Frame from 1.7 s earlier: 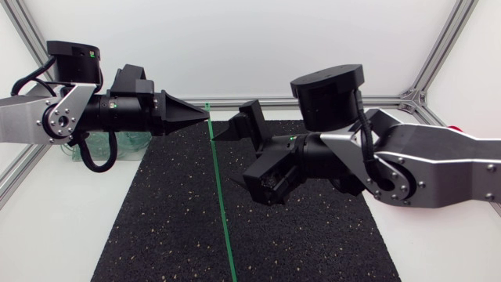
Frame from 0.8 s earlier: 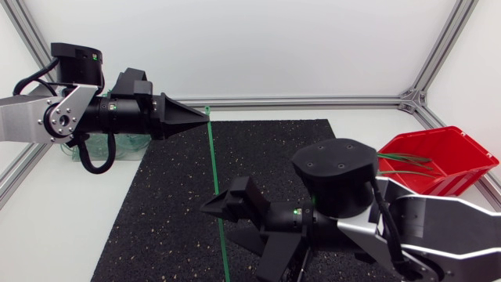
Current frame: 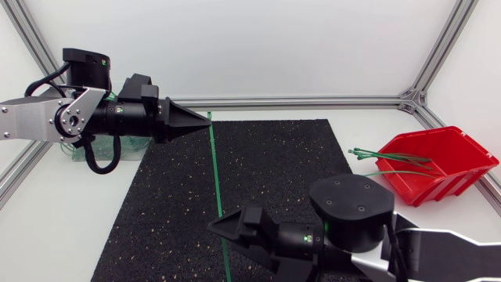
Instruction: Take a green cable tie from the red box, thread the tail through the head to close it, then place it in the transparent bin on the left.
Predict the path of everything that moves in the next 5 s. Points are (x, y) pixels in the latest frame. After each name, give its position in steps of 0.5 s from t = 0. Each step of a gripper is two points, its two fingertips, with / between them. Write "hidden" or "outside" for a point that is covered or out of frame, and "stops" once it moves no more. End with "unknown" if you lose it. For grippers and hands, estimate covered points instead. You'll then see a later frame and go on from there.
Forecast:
green cable tie: (219, 206) (218, 206) (218, 206) (218, 206) (218, 207) (219, 208) (214, 208) (224, 210) (229, 207) (231, 208) (232, 212)
robot's left gripper: (211, 125)/(212, 125) (210, 124)/(210, 124) (209, 124)/(209, 124) (209, 124)/(210, 124) (210, 126)/(210, 126) (213, 128)/(213, 128) (215, 128)/(215, 128) (219, 142)/(219, 142) (224, 159)/(224, 159) (224, 172)/(224, 172) (219, 178)/(219, 178)
robot's right gripper: (230, 247)/(205, 225) (228, 251)/(208, 238) (231, 256)/(216, 248) (229, 259)/(217, 253) (227, 256)/(220, 252) (223, 257)/(220, 256) (210, 259)/(210, 259) outside (230, 249)/(230, 249) (223, 234)/(223, 234) (216, 225)/(216, 225)

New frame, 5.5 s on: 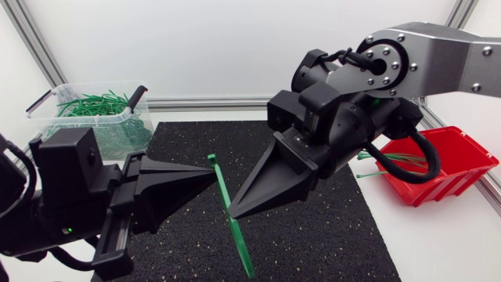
green cable tie: (233, 216) (233, 220) (233, 222) (233, 221) (233, 216) (232, 212) (230, 211) (229, 210) (227, 211) (224, 212) (221, 213)
robot's right gripper: (227, 218)/(227, 218) (226, 219)/(226, 219) (225, 219)/(225, 219) (225, 223)/(225, 223) (225, 221)/(225, 221) (224, 207)/(224, 207) (221, 201)/(221, 201) (219, 197)/(219, 197) (213, 180)/(213, 180) (205, 161)/(210, 176) (215, 135)/(225, 171)

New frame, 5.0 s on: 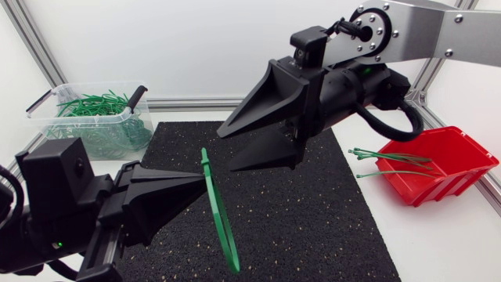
green cable tie: (221, 213) (223, 218) (224, 222) (226, 226) (229, 230) (236, 236) (207, 200) (125, 109) (99, 96) (87, 102) (85, 103)
robot's left gripper: (214, 182)/(214, 182) (215, 191)/(215, 192) (218, 197)/(218, 197) (220, 200)/(220, 201) (222, 204)/(222, 204) (230, 210)/(231, 211) (226, 210)/(226, 210) (125, 101)/(125, 101) (41, 43)/(42, 42) (50, 101)/(77, 97) (50, 107)/(89, 104)
robot's right gripper: (215, 135)/(225, 171) (214, 141)/(225, 174) (205, 165)/(220, 188) (205, 185)/(215, 197) (209, 187)/(212, 190) (218, 175)/(218, 175) (218, 174)/(221, 176) (238, 163)/(262, 165) (264, 157)/(293, 150) (294, 163)/(324, 154) (344, 155)/(378, 144)

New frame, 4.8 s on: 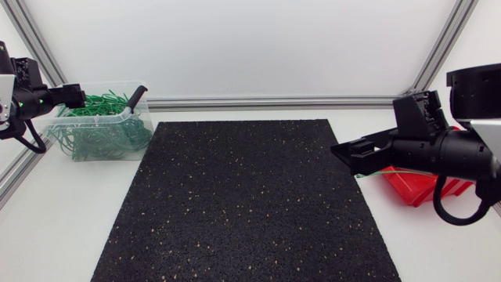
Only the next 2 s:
robot's left gripper: (45, 98)/(82, 94) (54, 118)/(96, 116) (57, 145)/(101, 143) (52, 161)/(97, 160) (56, 175)/(101, 175)
robot's right gripper: (325, 149)/(358, 140) (364, 156)/(402, 146) (382, 160)/(427, 151) (389, 168)/(435, 163) (391, 171)/(437, 169)

